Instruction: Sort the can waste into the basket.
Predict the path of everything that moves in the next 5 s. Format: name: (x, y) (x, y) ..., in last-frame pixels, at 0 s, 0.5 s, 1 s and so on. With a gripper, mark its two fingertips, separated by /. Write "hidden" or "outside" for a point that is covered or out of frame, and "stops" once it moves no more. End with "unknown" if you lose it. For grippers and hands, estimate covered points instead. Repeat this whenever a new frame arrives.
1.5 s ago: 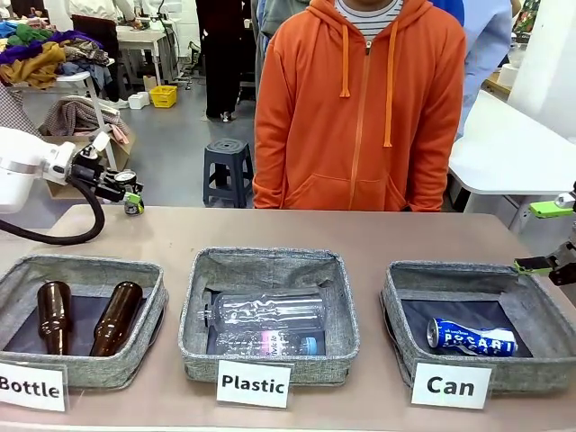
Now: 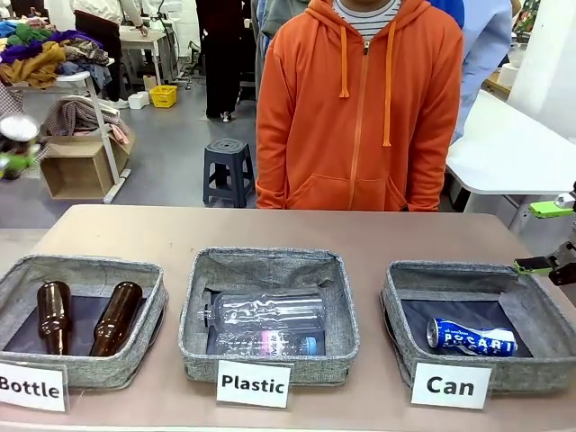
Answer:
black Pepsi can: (13, 148) (13, 162) (12, 176) (213, 208) (414, 240) (463, 243) (474, 238) (493, 287) (512, 314) (523, 311) (523, 311)
robot's left gripper: (41, 172)/(41, 172) (22, 216)/(22, 216) (38, 205)/(38, 205) (245, 215)/(245, 215) (461, 277)/(461, 277) (496, 265)/(496, 265) (504, 268)/(501, 252) (507, 272)/(504, 254) (503, 275)/(500, 239) (448, 252)/(445, 218) (296, 162)/(292, 152)
robot's right gripper: (518, 265)/(530, 212) (518, 265)/(530, 212) (526, 271)/(535, 219) outside outside outside outside outside outside outside (502, 252)/(500, 203)

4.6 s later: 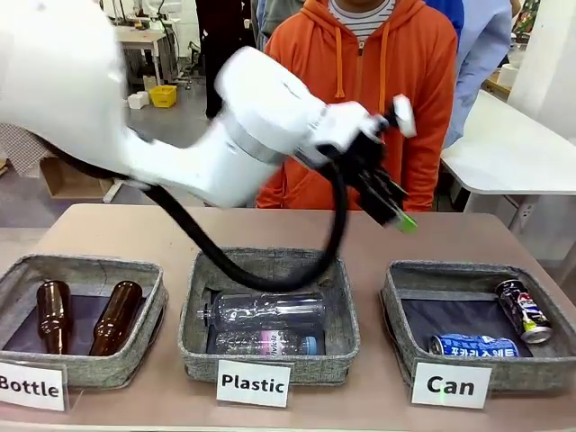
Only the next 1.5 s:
robot's left gripper: (421, 235)/(416, 204) (262, 152)/(262, 148) (149, 148)/(153, 167) (110, 165)/(114, 190)
robot's right gripper: outside (473, 247)/(470, 198) (394, 212)/(399, 169) (391, 204)/(395, 166)

